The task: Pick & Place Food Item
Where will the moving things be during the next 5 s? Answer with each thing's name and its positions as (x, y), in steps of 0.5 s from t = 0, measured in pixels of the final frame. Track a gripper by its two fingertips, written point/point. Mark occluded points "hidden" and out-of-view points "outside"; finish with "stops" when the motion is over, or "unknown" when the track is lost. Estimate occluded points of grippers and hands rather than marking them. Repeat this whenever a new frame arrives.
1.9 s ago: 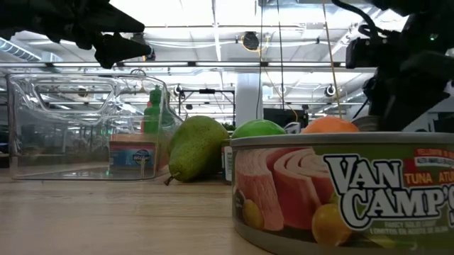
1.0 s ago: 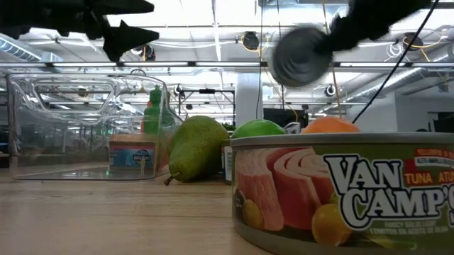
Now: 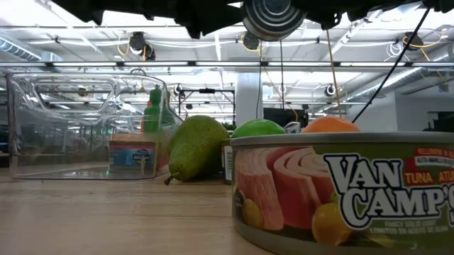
green-label tuna can: (274, 9) (274, 12) (182, 57) (123, 98) (113, 133) (98, 137) (72, 157) (67, 161) stops
clear plastic bin: (92, 126) (92, 126) (92, 126) (95, 126) (103, 125) (88, 122) (84, 122) stops
green pear: (199, 149) (199, 149) (199, 149) (201, 149) (207, 149) stops
robot's left gripper: (247, 14)/outside (257, 10)/outside (189, 29)/(187, 32) (118, 96)/(106, 104) (126, 119)/(104, 130) (110, 128)/(79, 131) (105, 107)/(71, 95) (131, 51)/(113, 35) (134, 16)/outside (113, 64)/(98, 39) (86, 8)/outside
robot's right gripper: outside/(284, 6) (288, 1)/(284, 9) outside/(281, 16) (284, 6)/(279, 24) (284, 7)/(279, 25) (285, 10)/(280, 27) (285, 12)/(280, 28) (285, 12)/(280, 29) (289, 8)/(282, 34) (278, 21)/(265, 51) (278, 23)/(266, 52)

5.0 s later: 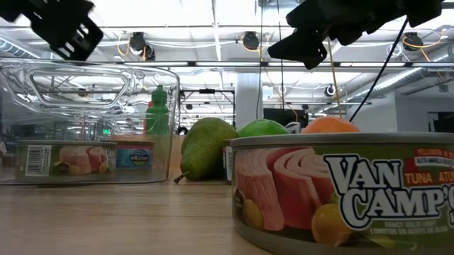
green-label tuna can: (67, 161) (68, 161) (76, 161) stops
blue-and-pink tuna can: (258, 161) (258, 161) (258, 161) (273, 152) (288, 144) (291, 141) stops
clear plastic bin: (84, 122) (85, 123) (92, 125) stops
green pear: (209, 149) (209, 149) (209, 149) (211, 150) (212, 150) (217, 150) (222, 150) stops
orange fruit: (331, 145) (331, 145) (331, 145) (375, 146) (419, 146) hidden hidden hidden hidden hidden hidden
robot's left gripper: (86, 8)/outside (71, 89)/(25, 55) (44, 92)/outside (81, 6)/outside outside (116, 4)/outside (124, 10)/outside (133, 19)/(125, 2) (142, 29)/(140, 11) stops
robot's right gripper: (278, 23)/(266, 52) (277, 20)/(264, 49) (277, 42)/(271, 67) (276, 141)/(286, 139) (323, 153)/(334, 146) (321, 110)/(326, 107) (319, 121)/(299, 115) outside/(399, 51) outside outside outside

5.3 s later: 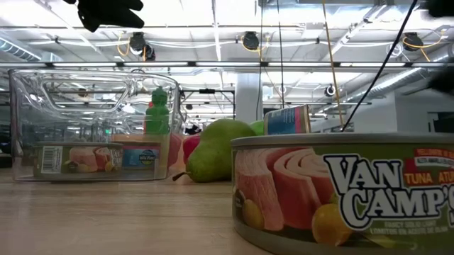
orange fruit: hidden hidden hidden hidden hidden (411, 147) (427, 146) (450, 144) hidden hidden hidden
robot's right gripper: outside (351, 75)/(341, 83) outside outside/(354, 15) outside outside/(445, 126) (440, 102)/(400, 107) outside/(439, 123) outside/(449, 142) outside outside/(439, 164)

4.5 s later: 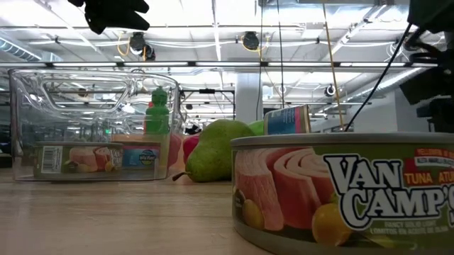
robot's left gripper: (149, 28)/(147, 11) (149, 28)/(147, 11) (149, 28)/(147, 11) (149, 27)/(146, 12) (150, 26)/(147, 11) (151, 24)/(146, 13) (162, 32)/(160, 27) (163, 45)/(163, 42) stops
robot's right gripper: outside outside/(439, 164) outside outside outside (323, 56)/(331, 79) (253, 78)/(267, 82) (269, 122)/(285, 120) (265, 117)/(283, 117) (249, 49)/(251, 62) (278, 55)/(261, 72)

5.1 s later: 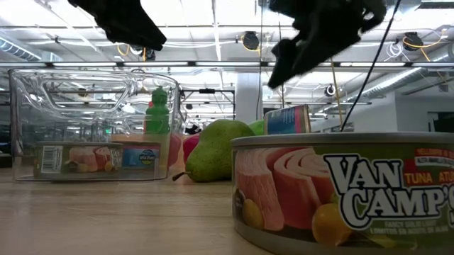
blue-and-pink tuna can: (289, 140) (289, 140) (288, 133) (287, 126) (277, 77) (272, 47) (264, 28) (256, 18) (227, 20) (181, 41) (160, 90)
bright green round fruit: (264, 145) (264, 145) hidden hidden (276, 145) stops
robot's left gripper: (162, 48)/(165, 41) (162, 48)/(166, 40) (164, 46)/(168, 37) (167, 41)/(171, 31) (197, 22)/(200, 11) (226, 36)/(234, 21) (237, 18)/outside (236, 20)/(237, 1) (228, 18)/(228, 3) (148, 67)/(149, 50) (135, 115)/(144, 99)
robot's right gripper: (287, 74)/(268, 87) (303, 92)/(273, 101) (312, 139)/(274, 137) (301, 125)/(280, 129) (288, 67)/(281, 70) (278, 46)/(279, 49) (276, 27)/(274, 34) (261, 13)/(259, 22) (258, 21)/(257, 35) (268, 13)/(265, 37) (267, 20)/(266, 41)

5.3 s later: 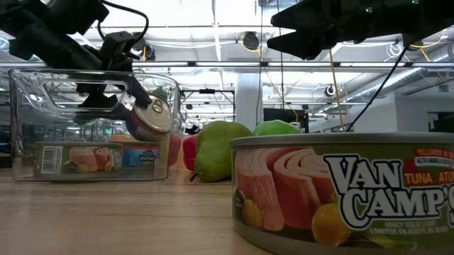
green-label tuna can: (79, 161) (60, 160) stops
blue-and-pink tuna can: (148, 119) (145, 122) (145, 121) (144, 121) (144, 120) (142, 119) (138, 119) (127, 128) (114, 130) stops
clear plastic bin: (95, 125) (81, 125) stops
robot's left gripper: (135, 123)/(145, 108) (128, 131)/(145, 105) (133, 112)/(139, 92) (129, 110)/(137, 90) (139, 77)/(145, 54) (162, 96)/(172, 77) (143, 94)/(154, 85) (111, 103)/(125, 102) (126, 87)/(138, 81) (115, 72)/(121, 67) (113, 60)/(107, 42)
robot's right gripper: (267, 21)/(266, 42) (267, 23)/(266, 44) (267, 24)/(266, 44) (267, 25)/(266, 45) (267, 32)/(267, 51) (266, 32)/(267, 51) (267, 32)/(267, 52) (267, 32)/(267, 52) (267, 32)/(267, 52) (267, 33)/(267, 54) (272, 13)/(266, 51)

